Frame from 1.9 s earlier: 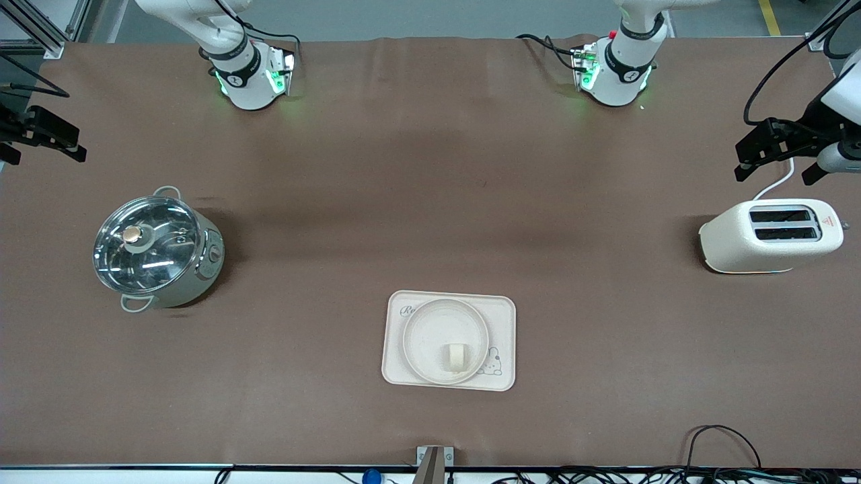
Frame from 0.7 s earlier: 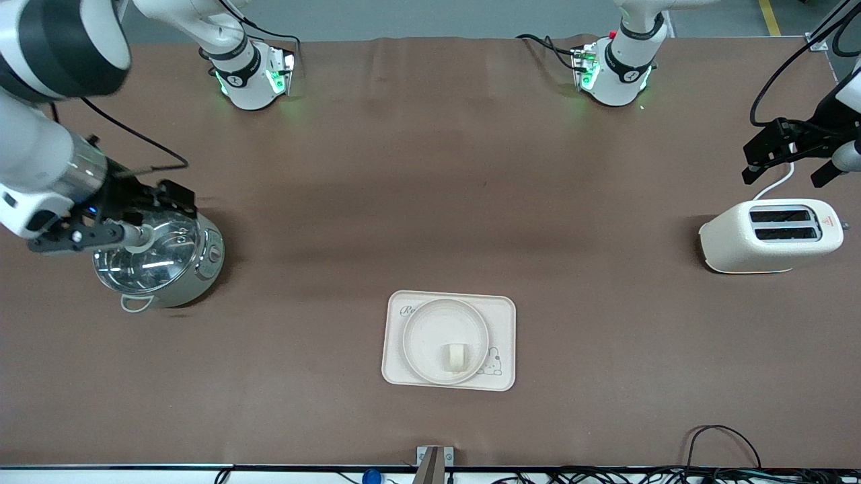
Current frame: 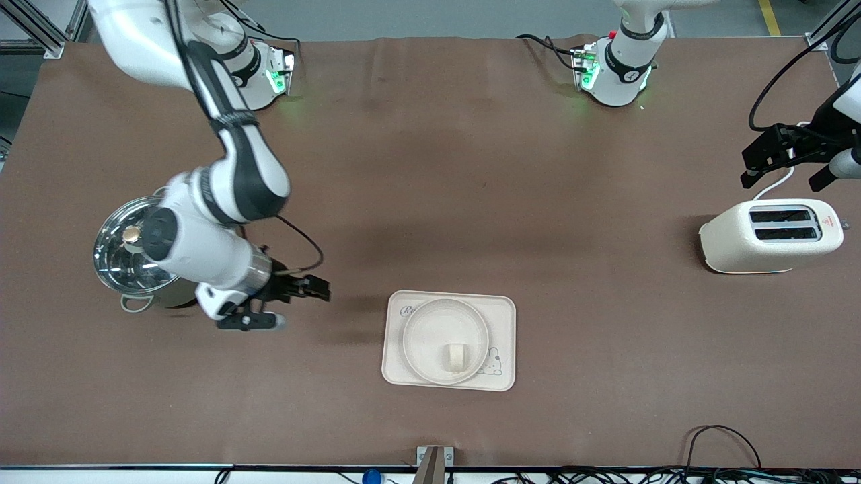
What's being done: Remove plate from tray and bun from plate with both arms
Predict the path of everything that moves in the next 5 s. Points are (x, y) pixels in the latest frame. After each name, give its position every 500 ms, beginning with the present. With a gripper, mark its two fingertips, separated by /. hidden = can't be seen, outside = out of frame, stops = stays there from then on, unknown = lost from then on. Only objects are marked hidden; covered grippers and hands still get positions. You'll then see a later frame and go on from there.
round cream plate: (445, 340) (445, 340) (445, 340) (445, 342) (445, 344) (449, 327) (461, 266) (456, 247) (453, 237) stops
small white bun: (457, 356) (457, 356) (457, 356) (456, 358) (455, 360) (458, 343) (470, 281) (466, 261) (463, 251) stops
robot's left gripper: (746, 184)/(810, 186) (747, 184)/(810, 186) (747, 184)/(810, 186) (747, 184)/(810, 186) (747, 184)/(810, 186) (747, 184)/(810, 186) (747, 184)/(810, 186) (741, 176)/(803, 178) (703, 160)/(760, 163) (536, 216)/(581, 216) (456, 257)/(494, 257)
robot's right gripper: (292, 299)/(329, 298) (373, 326)/(408, 329) (393, 339)/(423, 343) (398, 345)/(413, 346) (405, 348)/(407, 348) (409, 335)/(411, 335) (422, 270)/(423, 270) (413, 241)/(414, 241) (410, 237)/(424, 236) (348, 240)/(381, 241) (189, 225)/(228, 225)

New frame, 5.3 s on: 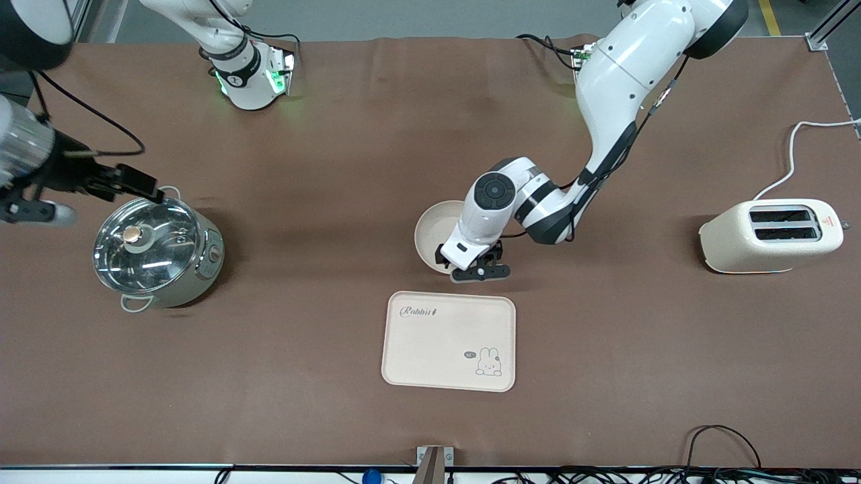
small white bun: hidden hidden hidden (478, 235) hidden (589, 296) (619, 315) (614, 326) (595, 335) (587, 339) (587, 339)
robot's left gripper: (446, 264)/(481, 262) (438, 259)/(472, 256) (433, 246)/(467, 244) (441, 244)/(457, 243) (498, 249)/(501, 249) (597, 281)/(600, 282) (588, 302)/(613, 306) (642, 278)/(693, 285) (679, 237)/(740, 242) (711, 182)/(775, 182) (727, 168)/(785, 164)
robot's right gripper: (115, 196)/(160, 198) (32, 141)/(86, 145) (33, 134)/(88, 137) (25, 138)/(84, 136) stops

